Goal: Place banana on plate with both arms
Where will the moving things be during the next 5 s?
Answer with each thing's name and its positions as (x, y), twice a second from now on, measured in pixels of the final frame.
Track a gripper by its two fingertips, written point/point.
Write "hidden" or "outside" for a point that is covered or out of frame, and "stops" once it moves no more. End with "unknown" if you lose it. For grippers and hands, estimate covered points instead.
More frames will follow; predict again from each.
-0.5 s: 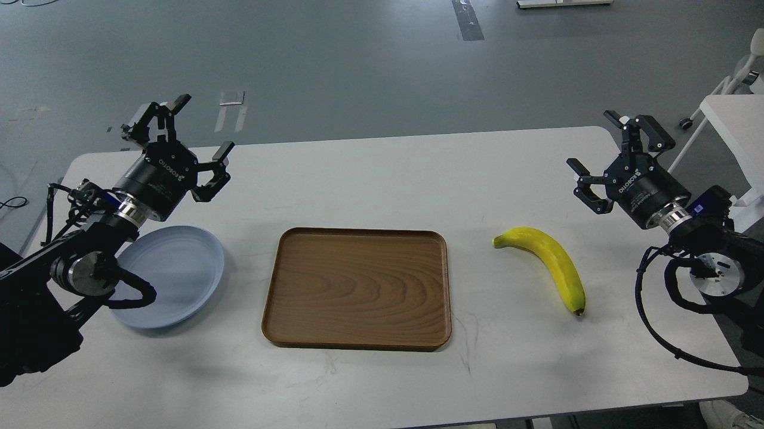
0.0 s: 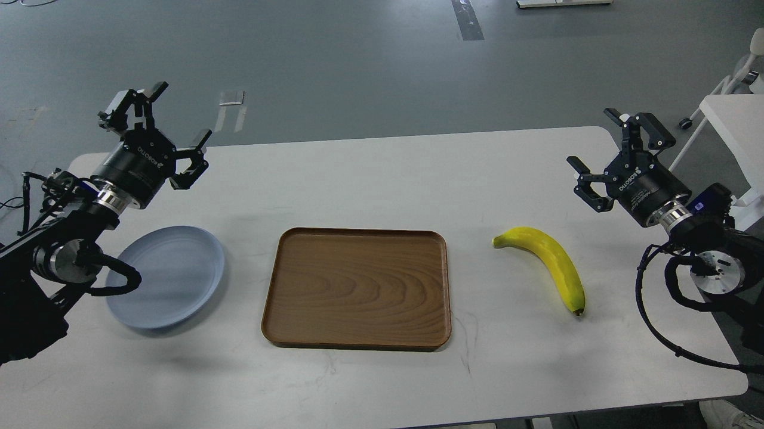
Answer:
light blue plate: (166, 276) (166, 276) (166, 276) (166, 276) (166, 276) (166, 276) (234, 273) (319, 271) (379, 271) (375, 275) (374, 276)
robot's left gripper: (161, 88)/(203, 130) (190, 119)/(182, 152) (138, 234)/(96, 225) (127, 266)/(87, 268) (120, 280)/(100, 282) (119, 275)/(119, 275) (127, 233)/(127, 233) (292, 188)/(292, 188) (347, 235)/(347, 235) (352, 244)/(321, 227) (279, 61)/(285, 107)
robot's right gripper: (612, 113)/(576, 157) (619, 109)/(582, 153) (616, 114)/(580, 158) (623, 114)/(587, 158) (628, 114)/(592, 159) (630, 114)/(594, 159) (634, 113)/(597, 158) (654, 113)/(617, 158) (683, 119)/(646, 165) (686, 119)/(648, 165) (678, 123)/(643, 169)

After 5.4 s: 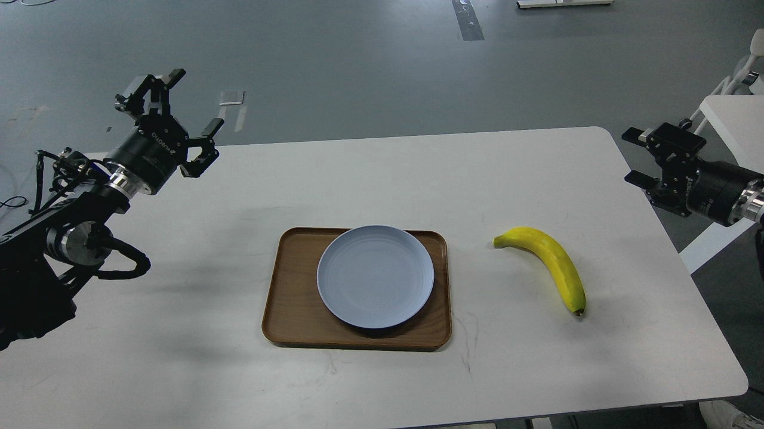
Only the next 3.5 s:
yellow banana: (549, 261) (549, 261) (549, 261) (530, 258) (459, 235) (397, 248) (376, 264) (376, 267)
robot's left gripper: (178, 74)/(215, 118) (180, 71)/(218, 115) (180, 69)/(218, 114) (175, 67)/(214, 111) (174, 62)/(213, 107) (163, 55)/(203, 101) stops
robot's right gripper: (630, 134)/(631, 175) (561, 228)/(596, 229) (550, 270)/(574, 264) (552, 260)/(552, 260) (489, 210)/(489, 210) (403, 250)/(403, 250) (374, 241)/(407, 225) (465, 61)/(468, 105)

